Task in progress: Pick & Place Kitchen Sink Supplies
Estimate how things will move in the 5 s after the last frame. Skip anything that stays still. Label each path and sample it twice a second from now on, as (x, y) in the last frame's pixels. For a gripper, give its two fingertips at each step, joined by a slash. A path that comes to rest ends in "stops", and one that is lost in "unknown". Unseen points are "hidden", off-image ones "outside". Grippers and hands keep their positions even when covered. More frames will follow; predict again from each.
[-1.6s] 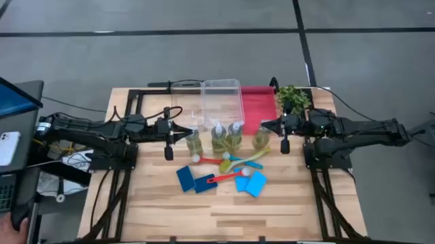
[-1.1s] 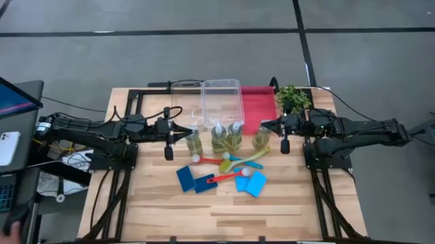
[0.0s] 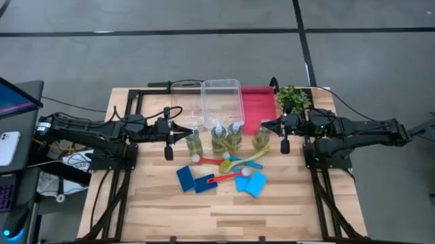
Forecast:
left gripper: (192, 131)/(192, 133) (187, 129)/(187, 131) (181, 128)/(181, 130) (178, 128)/(178, 130) (180, 131)/(180, 134) (182, 135)/(182, 137) (185, 136)/(185, 138) stops
right gripper: (261, 123)/(261, 125) (261, 123)/(261, 125) (261, 123)/(261, 125) (260, 124)/(260, 126) (256, 126)/(256, 128) (252, 128)/(252, 130) (251, 136)/(251, 138) (259, 134)/(258, 137) (275, 119)/(273, 126) (265, 121)/(259, 131) (266, 118)/(261, 126)

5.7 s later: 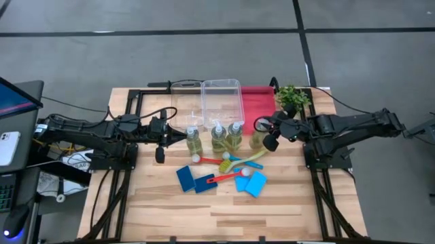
yellow soap pump bottle: (259, 135) (260, 136) (264, 127) (270, 101) (262, 79) (248, 83) (233, 87) (219, 91) stops
right gripper: (263, 117)/(259, 123) (264, 117)/(260, 123) (270, 110)/(266, 115) (276, 82)/(273, 87) (268, 61)/(264, 66) (252, 66)/(248, 71) (235, 71)/(231, 76) (218, 76)/(215, 81) stops

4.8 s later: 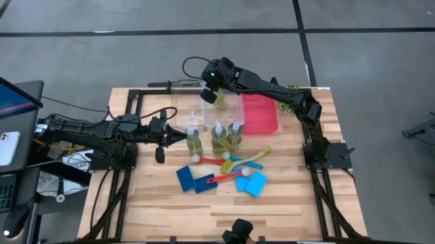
right gripper: (218, 79)/(215, 84) (219, 77)/(214, 85) (220, 76)/(213, 87) (230, 81)/(223, 92) (246, 91)/(240, 101) (257, 103)/(252, 110) (250, 117)/(247, 125) (244, 125)/(241, 133) (241, 123)/(236, 131) (239, 122)/(233, 131) (238, 122)/(233, 129)

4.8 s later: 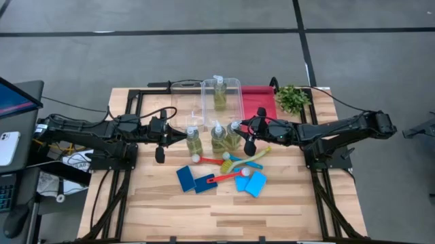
yellow soap pump bottle: (233, 137) (232, 137) (232, 136) (232, 136) (233, 136) (233, 136) (234, 136) (234, 136) (232, 133) (234, 123) (238, 109)
right gripper: (239, 122)/(234, 130) (237, 122)/(232, 127) (237, 122)/(231, 127) (236, 122)/(230, 127) (237, 123)/(229, 129) (237, 122)/(229, 129) (234, 121)/(229, 127) (230, 119)/(228, 125) (228, 117)/(225, 123) (229, 107)/(225, 113) (234, 91)/(230, 97)

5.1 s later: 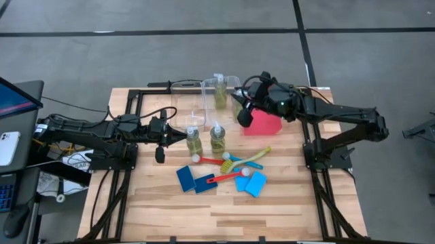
yellow soap pump bottle: (239, 106) (233, 96) (230, 97) (225, 102) (222, 104) stops
right gripper: (235, 88)/(230, 94) (228, 77)/(224, 83) (220, 79)/(216, 85) (216, 83)/(212, 90) (214, 86)/(210, 92) (213, 86)/(209, 93) (212, 86)/(208, 94) (215, 84)/(209, 96) (226, 86)/(220, 99) (235, 106)/(232, 119) (231, 124)/(230, 137)

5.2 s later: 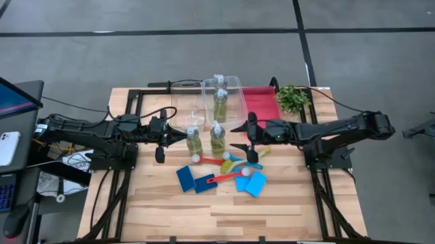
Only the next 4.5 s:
left gripper: (187, 136)/(187, 138) (187, 136)/(187, 138) (187, 136)/(187, 138) (185, 138)/(185, 140) (180, 140)/(180, 142) (175, 141)/(175, 143) stops
right gripper: (230, 131)/(229, 144) (224, 127)/(223, 140) (220, 123)/(218, 136) (219, 122)/(217, 135) (218, 122)/(215, 135) (215, 122)/(212, 135) (208, 123)/(205, 136) (208, 123)/(206, 136) (208, 124)/(206, 133) (208, 125)/(206, 131)

